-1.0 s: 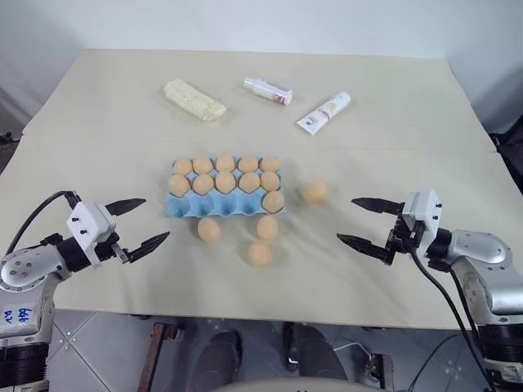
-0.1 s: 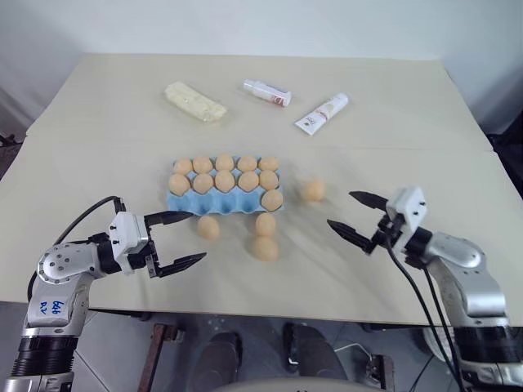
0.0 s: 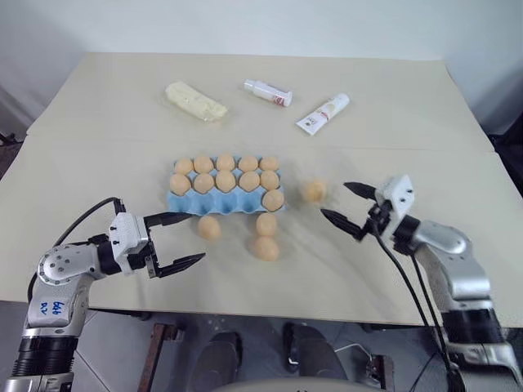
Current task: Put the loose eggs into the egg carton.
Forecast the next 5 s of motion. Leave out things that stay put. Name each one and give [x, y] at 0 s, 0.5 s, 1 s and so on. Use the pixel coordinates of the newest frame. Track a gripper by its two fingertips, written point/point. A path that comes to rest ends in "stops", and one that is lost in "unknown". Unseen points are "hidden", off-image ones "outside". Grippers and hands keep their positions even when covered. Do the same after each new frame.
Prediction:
brown egg: [314, 191] [320, 189] [279, 175] [245, 188] [249, 200] [247, 199] [250, 200] [248, 200] [248, 200] [240, 200] [242, 200]
brown egg: [266, 248] [266, 248] [262, 248] [264, 249] [266, 249] [264, 248] [267, 249] [262, 247] [268, 243] [273, 212] [225, 195]
brown egg: [266, 225] [266, 225] [261, 224] [264, 225] [266, 225] [264, 224] [267, 224] [266, 225] [263, 224] [254, 222] [252, 229]
left gripper: [192, 215]/[205, 254] [186, 215]/[202, 252] [155, 214]/[179, 244] [139, 217]/[167, 242] [150, 215]/[176, 241] [190, 209]/[208, 243] [182, 218]/[199, 252] [165, 229]/[184, 261] [161, 226]/[181, 260] [159, 225]/[182, 254] [135, 231]/[165, 253]
right gripper: [343, 184]/[320, 210] [321, 178]/[306, 192] [265, 160]/[253, 174] [244, 169]/[230, 189] [284, 173]/[265, 205] [348, 217]/[329, 249] [303, 221]/[288, 255] [275, 230]/[257, 256] [272, 233]/[257, 250] [278, 204]/[263, 223] [226, 180]/[209, 203]

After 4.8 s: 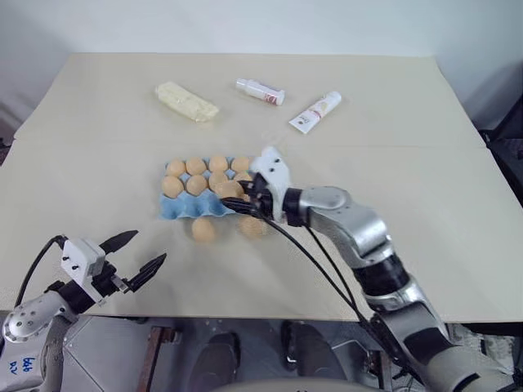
brown egg: [229, 190] [218, 203] [220, 203] [223, 203] [225, 203] [220, 204] [216, 204] [220, 204] [220, 204] [221, 204] [229, 203]
brown egg: [253, 226] [251, 234] [245, 243] [243, 248] [244, 246] [231, 222] [202, 201] [196, 204] [196, 204] [198, 204] [205, 202]
left gripper: [138, 231]/[167, 253] [130, 231]/[162, 252] [172, 215]/[194, 245] [184, 215]/[201, 248] [157, 234]/[177, 265] [146, 237]/[170, 266] [146, 234]/[173, 259] [148, 236]/[174, 260] [158, 231]/[183, 256] [188, 232]/[216, 251] [204, 218]/[232, 232]
right gripper: [235, 182]/[220, 200] [211, 176]/[192, 208] [296, 199]/[278, 232] [308, 216]/[294, 252] [244, 225]/[236, 257] [225, 210]/[216, 232] [201, 177]/[186, 202] [235, 179]/[220, 212] [303, 202]/[289, 240] [320, 211]/[307, 252] [317, 211]/[303, 252]

